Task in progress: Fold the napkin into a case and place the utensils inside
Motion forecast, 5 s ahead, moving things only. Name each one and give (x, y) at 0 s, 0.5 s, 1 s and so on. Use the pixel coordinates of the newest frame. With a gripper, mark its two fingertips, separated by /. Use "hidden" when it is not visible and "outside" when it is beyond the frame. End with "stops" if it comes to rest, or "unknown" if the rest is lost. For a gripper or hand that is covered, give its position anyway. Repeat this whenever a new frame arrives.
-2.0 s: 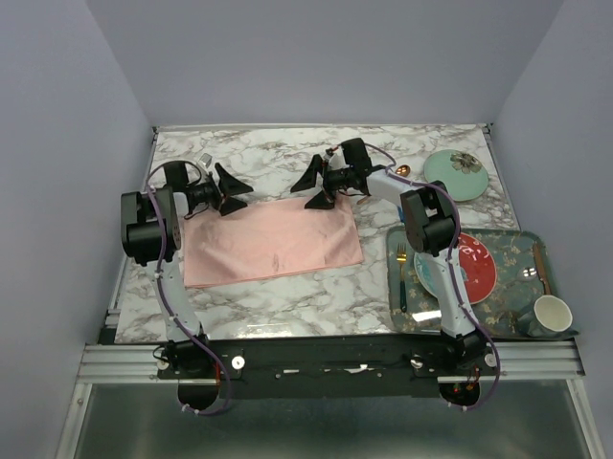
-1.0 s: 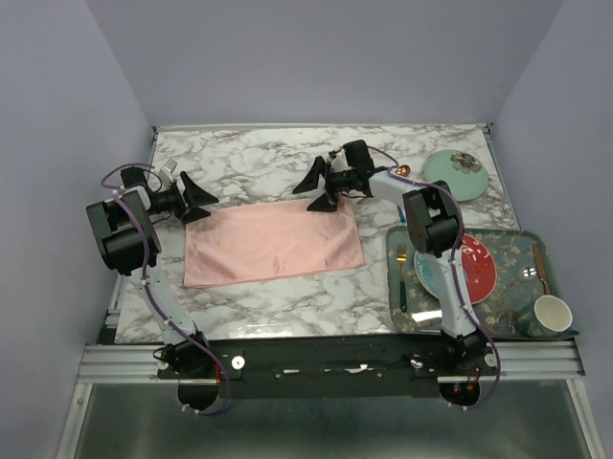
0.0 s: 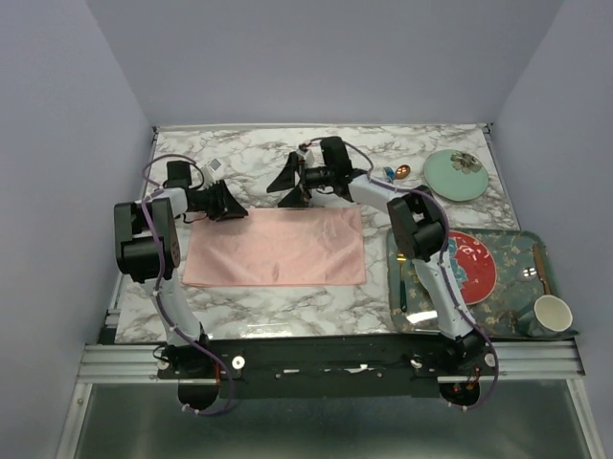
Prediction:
robot's left gripper: (244, 214)/(247, 212) (245, 219)/(245, 219) (245, 219)/(245, 219) (244, 219)/(244, 219) (244, 218)/(244, 218) (243, 206)/(252, 200) (287, 183)/(290, 181) (299, 197)/(303, 183) (288, 198)/(292, 183) (253, 197)/(256, 182) (221, 198)/(226, 186)
robot's right gripper: (269, 191)/(278, 205) (265, 203)/(275, 218) (287, 199)/(295, 216) (308, 200)/(316, 215) (324, 200)/(332, 216) (320, 198)/(328, 213) (323, 201)/(326, 203) (339, 210)/(343, 210) (346, 215)/(350, 215) stops

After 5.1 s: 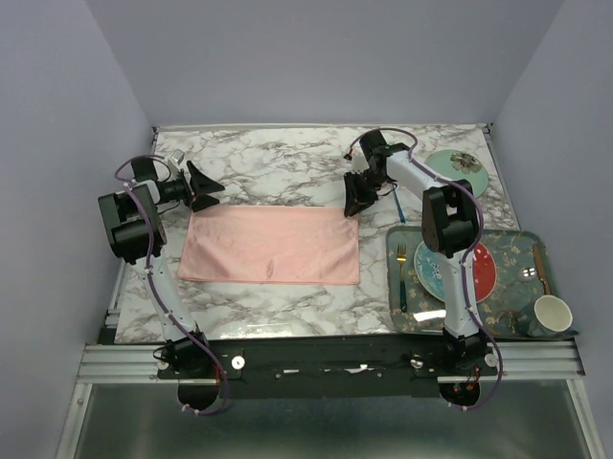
pink cloth napkin: (272, 244) (272, 246) (272, 246) (272, 245) (268, 239) (267, 236) (267, 236) (267, 236) (270, 235) (275, 234) (285, 232)
robot's left gripper: (217, 200)/(223, 187) (211, 202)/(220, 192) (184, 219)/(194, 218) (215, 249)/(220, 249) (209, 235)/(218, 235) (176, 222)/(192, 221) (175, 228)/(190, 227) (184, 231)/(196, 232) (190, 228)/(193, 228) (203, 223)/(203, 223) (245, 212)/(245, 212)
robot's right gripper: (347, 215)/(351, 215) (343, 215)/(350, 215) (341, 212)/(355, 210) (345, 230)/(353, 230) (341, 221)/(347, 220) (344, 226)/(356, 225) (347, 234)/(360, 235) (348, 238)/(360, 239) stops

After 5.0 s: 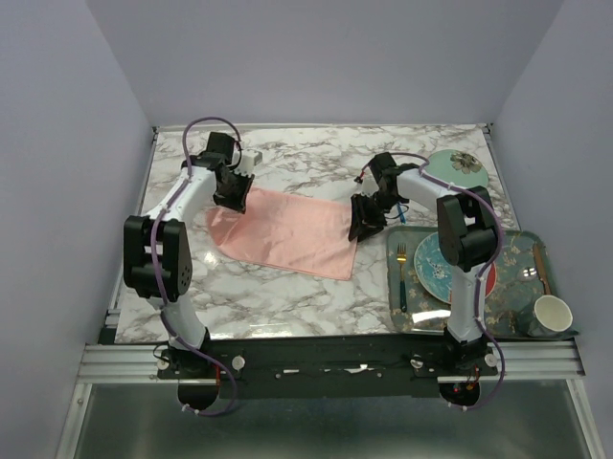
pink cloth napkin: (285, 232) (300, 238) (301, 238) (295, 235) (299, 237) (304, 239) (307, 241) (297, 250) stops
robot's left gripper: (245, 212)/(245, 212) (304, 225)/(304, 225) (310, 217)/(323, 221) (248, 207)/(262, 207) (243, 206)/(253, 207) (280, 201)/(283, 202) (267, 175)/(277, 181) (292, 195)/(301, 202) (301, 210)/(309, 218) (298, 221)/(303, 226) (292, 230)/(293, 232)
robot's right gripper: (349, 239)/(357, 241) (348, 239)/(356, 241) (348, 241)/(355, 242) (344, 245)/(348, 245) (326, 274)/(337, 273) (352, 239)/(363, 237) (353, 239)/(357, 238) (339, 264)/(345, 264) (342, 229)/(347, 229) (337, 222)/(342, 222) (337, 220)/(342, 220)

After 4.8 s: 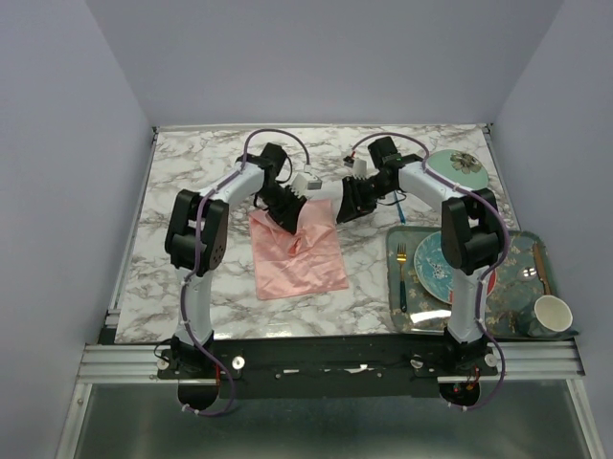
robot's left gripper: (295, 231)/(295, 233) (276, 235)/(277, 237) (249, 237)/(253, 249) (261, 248)/(268, 265) (261, 243)/(268, 260) (261, 243)/(268, 260) (263, 247)/(269, 265) (271, 253)/(274, 269) (273, 254)/(274, 263) (274, 257)/(274, 257) (276, 261)/(276, 261)
robot's right gripper: (337, 221)/(342, 221) (336, 217)/(341, 217) (342, 233)/(347, 233) (335, 247)/(342, 248) (333, 255)/(340, 257) stops

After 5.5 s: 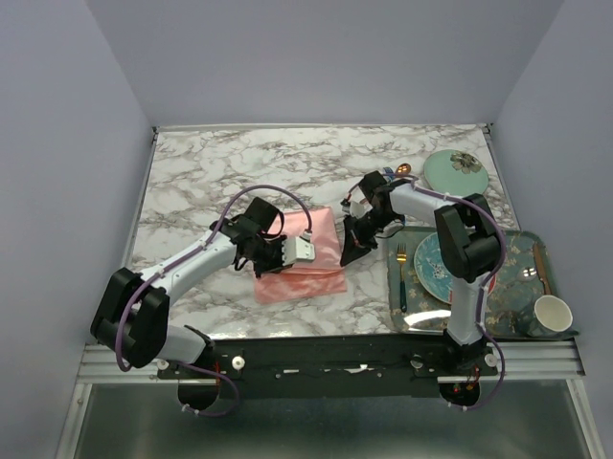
pink cloth napkin: (298, 255) (295, 250) (293, 245) (292, 243) (290, 247) (286, 240) (283, 232) stops
robot's left gripper: (280, 273)/(280, 273) (278, 282)/(278, 282) (278, 267)/(278, 267) (277, 253)/(277, 253) (272, 269)/(272, 269) (271, 260)/(274, 270) (280, 245)/(284, 254) (285, 246)/(288, 255) (286, 250)/(287, 254) (287, 248)/(287, 248) (287, 248)/(287, 248)
robot's right gripper: (341, 264)/(341, 264) (341, 268)/(341, 268) (333, 246)/(333, 246) (331, 236)/(331, 236) (332, 257)/(332, 257) (329, 250)/(329, 250) (327, 224)/(333, 224) (329, 249)/(331, 250) (317, 257)/(318, 258) stops

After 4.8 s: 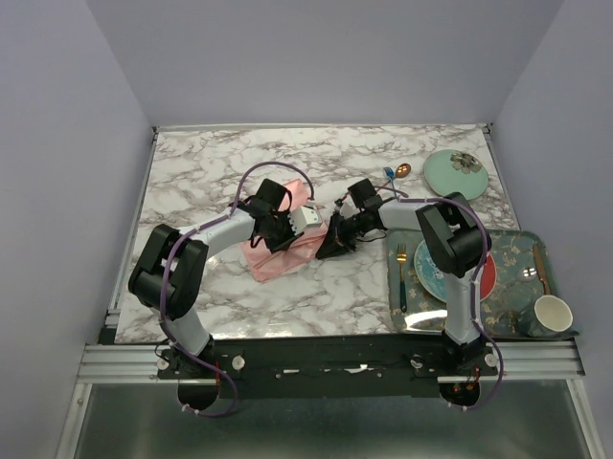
robot's left gripper: (287, 246)/(288, 249) (289, 249)/(289, 249) (291, 256)/(291, 256) (293, 258)/(293, 258) (293, 259)/(293, 259) (294, 258)/(294, 258) (296, 259)/(296, 259) (294, 257)/(296, 267) (258, 181)/(274, 194) (262, 186)/(276, 192) (284, 214)/(292, 220)
robot's right gripper: (317, 256)/(318, 256) (318, 256)/(319, 256) (319, 256)/(319, 256) (320, 256)/(320, 256) (328, 240)/(330, 241) (337, 248)/(337, 248) (339, 251)/(339, 251) (341, 248)/(344, 249) (333, 223)/(345, 224) (336, 218)/(352, 220) (342, 226)/(358, 228)

